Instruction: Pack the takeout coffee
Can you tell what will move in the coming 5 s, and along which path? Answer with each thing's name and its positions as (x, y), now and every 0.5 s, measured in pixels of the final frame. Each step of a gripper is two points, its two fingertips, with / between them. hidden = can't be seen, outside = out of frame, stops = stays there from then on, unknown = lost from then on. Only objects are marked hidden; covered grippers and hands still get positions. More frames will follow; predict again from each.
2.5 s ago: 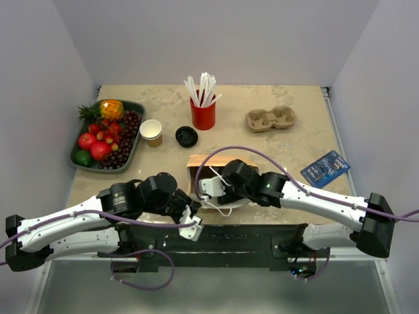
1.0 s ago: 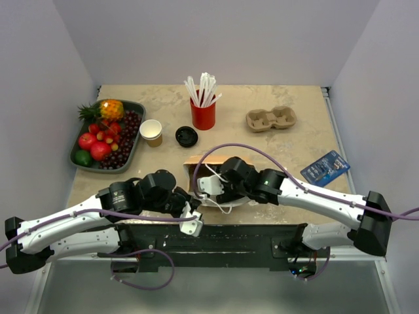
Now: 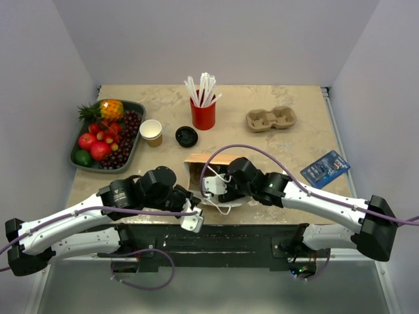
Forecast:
robot's left gripper: (200, 201)/(200, 201) (200, 201)/(200, 201) (201, 200)/(201, 200) (201, 200)/(201, 200) (202, 197)/(202, 197) (203, 197)/(203, 197) (203, 196)/(203, 196) (202, 195)/(202, 195) (200, 196)/(200, 196) (202, 195)/(202, 195) (205, 188)/(205, 188)
robot's right gripper: (229, 186)/(228, 168) (229, 184)/(228, 166) (232, 192)/(228, 168) (231, 200)/(225, 174) (230, 202)/(222, 176) (227, 196)/(223, 184) (227, 183)/(227, 183) (234, 179)/(234, 179) (238, 178)/(238, 178) (236, 175)/(236, 175) (230, 163)/(230, 163)

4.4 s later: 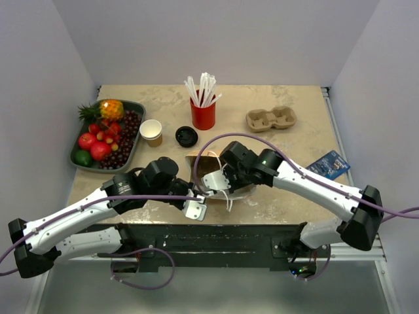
white wrapped straw: (211, 103) (211, 103) (211, 103) (211, 103) (211, 103) (211, 103) (211, 103) (211, 103) (213, 92) (218, 74) (233, 107)
robot's left gripper: (201, 195)/(201, 195) (204, 190)/(204, 190) (207, 181)/(207, 181) (209, 161)/(207, 180) (152, 88)/(171, 107) (142, 75)/(160, 83) (145, 72)/(162, 80) (144, 71)/(162, 80) (145, 73)/(163, 81) (147, 79)/(163, 89) (140, 87)/(158, 99)
robot's right gripper: (237, 176)/(237, 176) (231, 167)/(231, 166) (234, 135)/(235, 132) (234, 119)/(239, 110) (231, 91)/(237, 88) (218, 93)/(225, 90) (218, 93)/(223, 92) (217, 95)/(217, 95) (219, 86)/(219, 86) (230, 64)/(231, 64) (255, 98)/(255, 98)

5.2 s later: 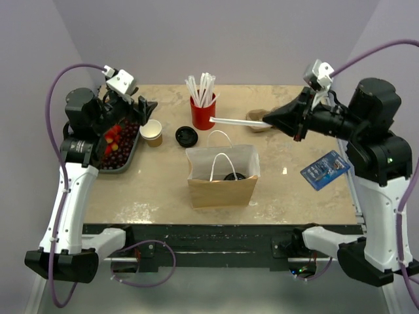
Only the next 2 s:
white wrapped straw: (240, 122) (253, 141) (258, 158) hidden hidden
robot's left gripper: (138, 89)/(156, 102) (136, 93)/(155, 107) (137, 96)/(156, 109) (138, 96)/(156, 111) (118, 72)/(147, 88)
robot's right gripper: (264, 116)/(264, 116) (289, 138)/(289, 138) (289, 155)/(289, 154) (262, 151)/(277, 129) (271, 85)/(300, 81)

